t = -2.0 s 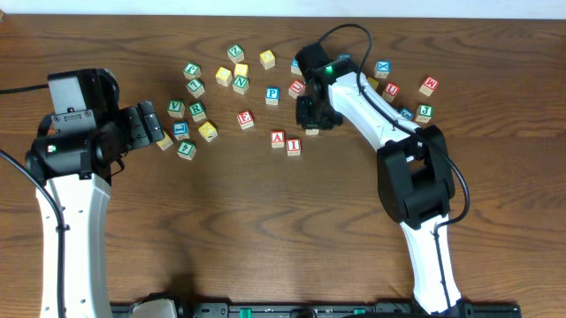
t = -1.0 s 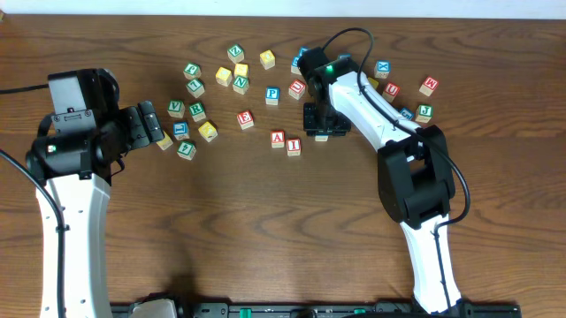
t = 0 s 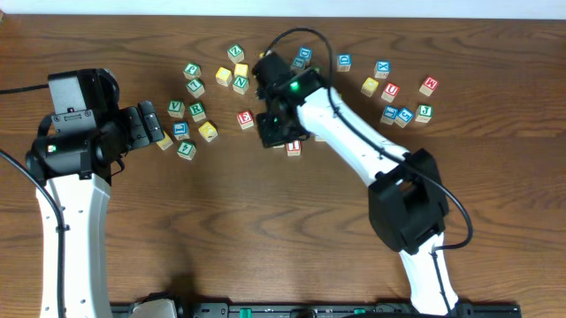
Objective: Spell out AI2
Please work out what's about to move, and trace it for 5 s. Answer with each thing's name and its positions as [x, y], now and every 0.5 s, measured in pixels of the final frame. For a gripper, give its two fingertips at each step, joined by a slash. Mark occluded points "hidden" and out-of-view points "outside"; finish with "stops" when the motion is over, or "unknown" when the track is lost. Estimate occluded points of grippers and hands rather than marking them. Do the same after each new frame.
red letter I block: [294, 147] [294, 147] [295, 146] [302, 144] [309, 140] stops
right gripper: [280, 136]/[290, 134] [281, 143]/[289, 142] [283, 148]/[289, 146] [290, 142]/[295, 141] [297, 135]/[302, 134] [302, 130]/[308, 129] [314, 124]/[320, 124] [322, 122]/[327, 122] [324, 127]/[329, 127] [326, 119]/[332, 119] [334, 130]/[339, 130]

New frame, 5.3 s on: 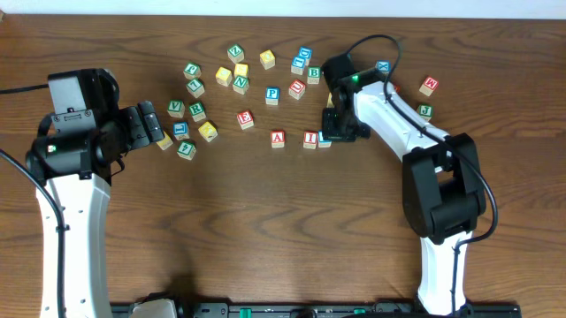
red letter A block: [278, 139] [278, 139] [278, 139] [278, 139] [278, 139] [278, 139] [280, 139] [282, 139] [288, 138] [294, 137] [297, 137]
right gripper: [338, 136]/[343, 136] [333, 140]/[338, 140] [330, 138]/[336, 138] [330, 132]/[336, 132] [311, 120]/[316, 120] [268, 122]/[273, 120] [268, 131]/[274, 130] [270, 139]/[275, 137] [276, 138]/[281, 137] [281, 136]/[287, 135] [286, 136]/[292, 135]

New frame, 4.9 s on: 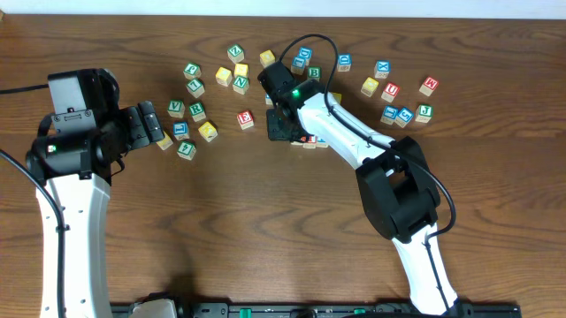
right gripper: [285, 135]/[290, 134] [293, 140]/[298, 139] [297, 143]/[302, 142] [301, 146]/[306, 146] [304, 149]/[310, 148] [304, 147]/[310, 146] [308, 143]/[313, 143] [327, 131]/[333, 131] [335, 129]/[340, 129] [334, 133]/[339, 133] [333, 137]/[338, 137]

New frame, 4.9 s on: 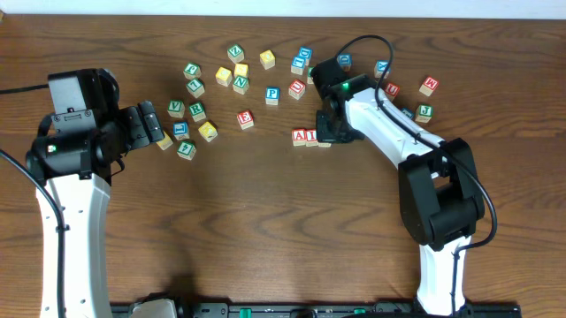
right gripper: [333, 137]/[339, 137] [331, 137]/[336, 137] [328, 137]/[333, 137] [323, 141]/[328, 141] [317, 146]/[323, 146] [313, 149]/[318, 149] [318, 147]/[324, 147] [319, 146]/[324, 146] stops

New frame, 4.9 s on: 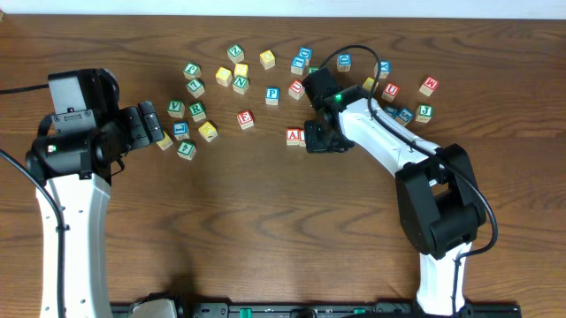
right gripper: [324, 147]/[329, 146] [321, 148]/[326, 147] [318, 148]/[323, 147] [314, 147]/[320, 146] [317, 144]/[322, 143] [323, 140]/[329, 140] [330, 136]/[335, 136] [330, 136]/[335, 136] [328, 137]/[334, 137] stops

